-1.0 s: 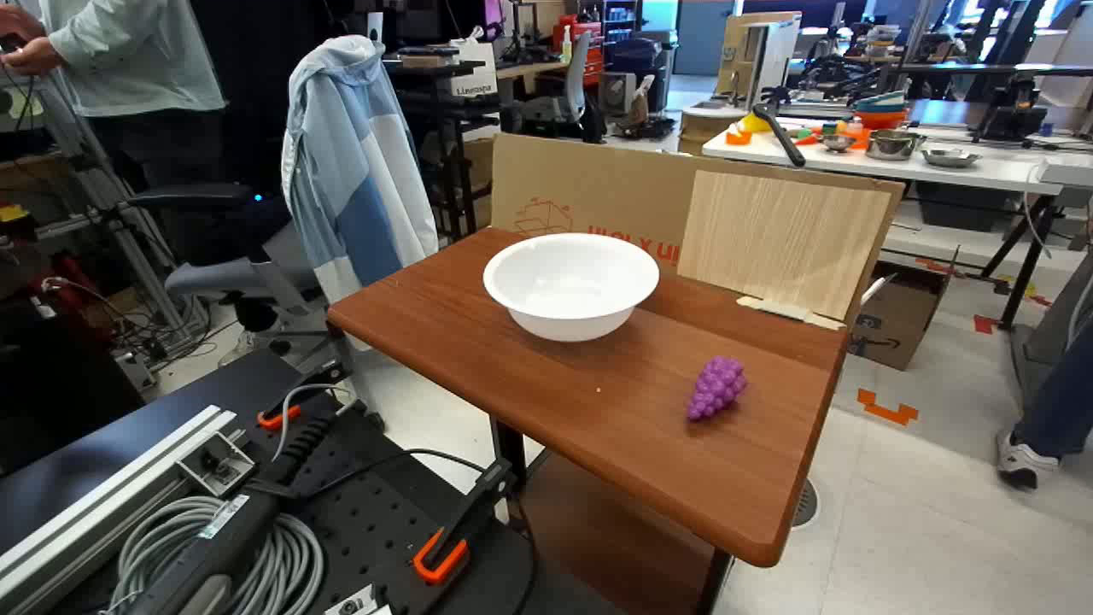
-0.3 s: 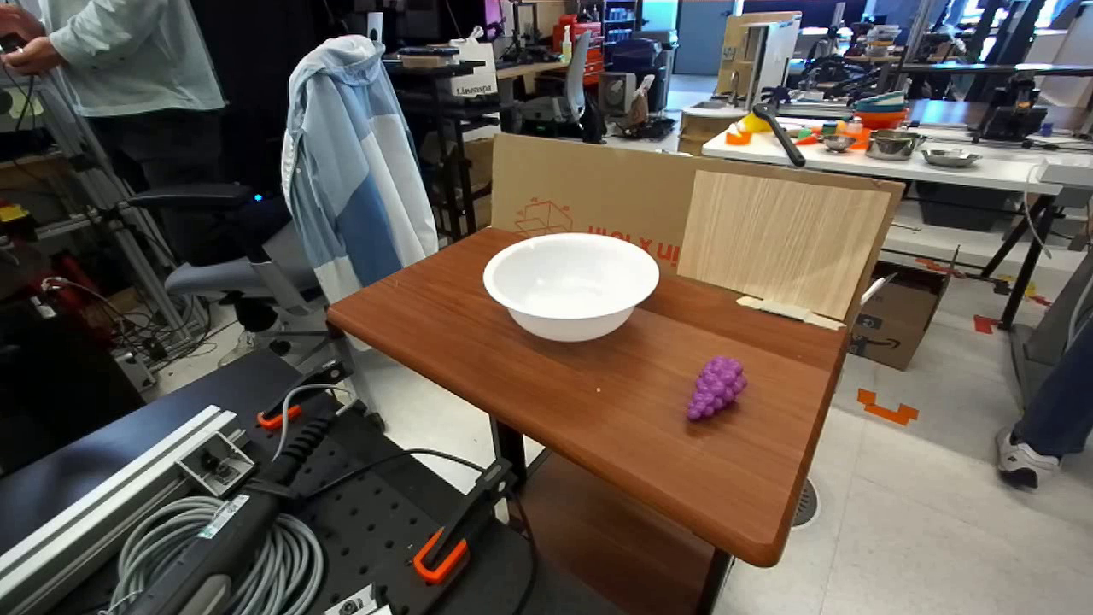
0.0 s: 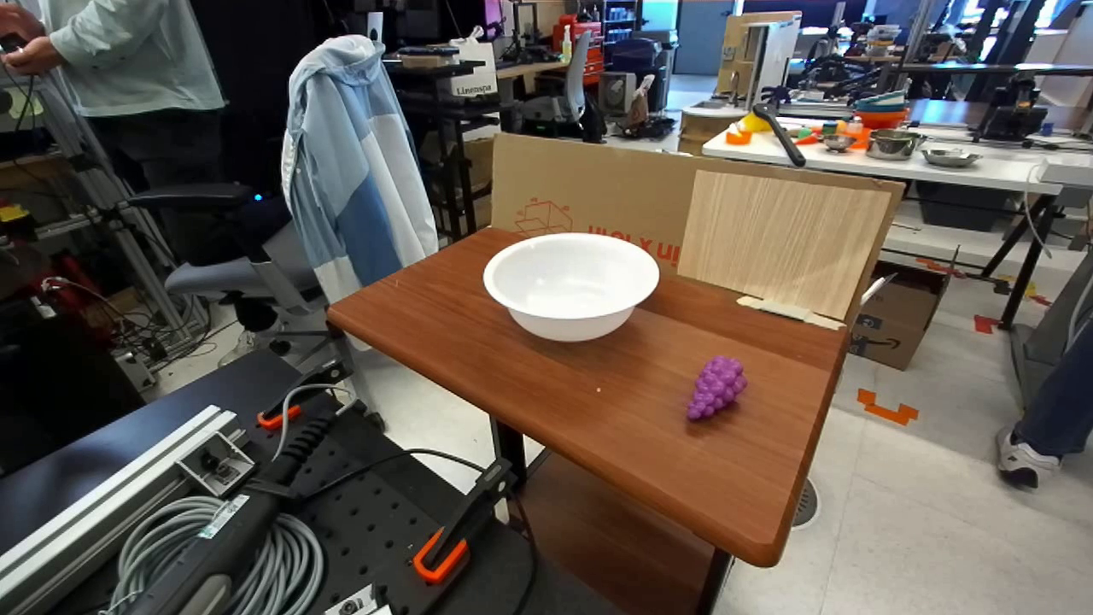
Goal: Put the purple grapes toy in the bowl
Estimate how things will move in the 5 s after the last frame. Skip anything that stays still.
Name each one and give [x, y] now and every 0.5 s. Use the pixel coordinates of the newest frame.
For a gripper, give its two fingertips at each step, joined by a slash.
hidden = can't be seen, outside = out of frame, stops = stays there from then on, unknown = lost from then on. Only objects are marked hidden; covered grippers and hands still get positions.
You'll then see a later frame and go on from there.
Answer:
purple toy grapes: [717, 388] [717, 388] [717, 388] [717, 388] [717, 388] [717, 388] [717, 388] [719, 382] [724, 365] [685, 300] [615, 253]
gripper: outside [670, 62]/[568, 32] [787, 212]/[694, 171] [790, 214]/[700, 176] [776, 358]/[700, 311] [800, 408]/[729, 356] [782, 392]/[717, 346] [746, 402]/[688, 354] [737, 412]/[709, 381] [728, 309]/[697, 287] [634, 259]/[607, 244]

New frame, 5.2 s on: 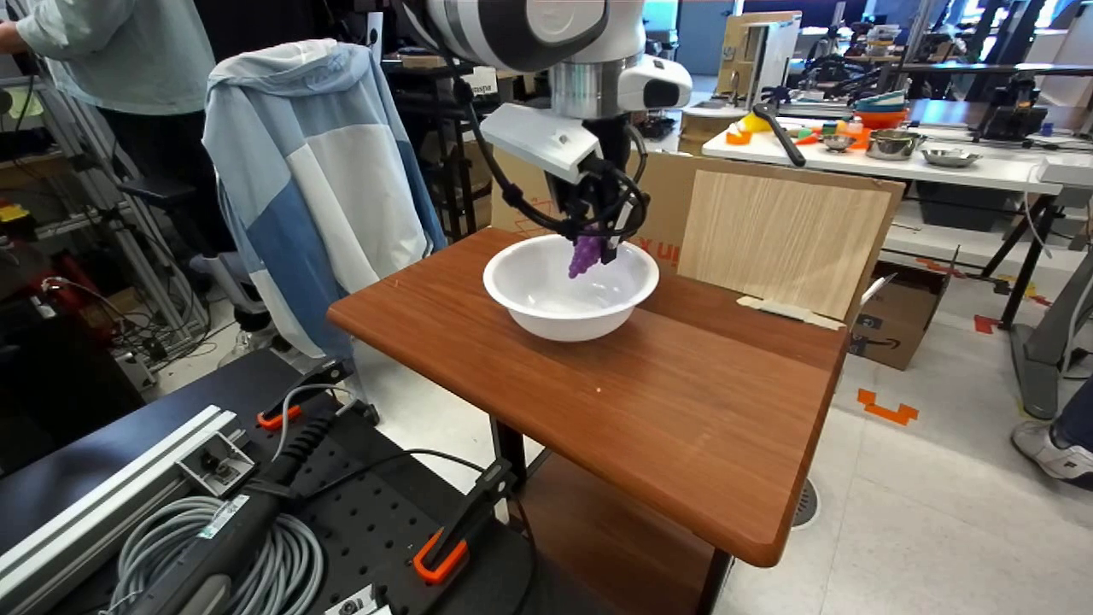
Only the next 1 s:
purple toy grapes: [587, 251] [562, 287] [562, 290]
gripper: [606, 260]/[581, 246] [583, 273]/[552, 255] [601, 238]/[548, 211]

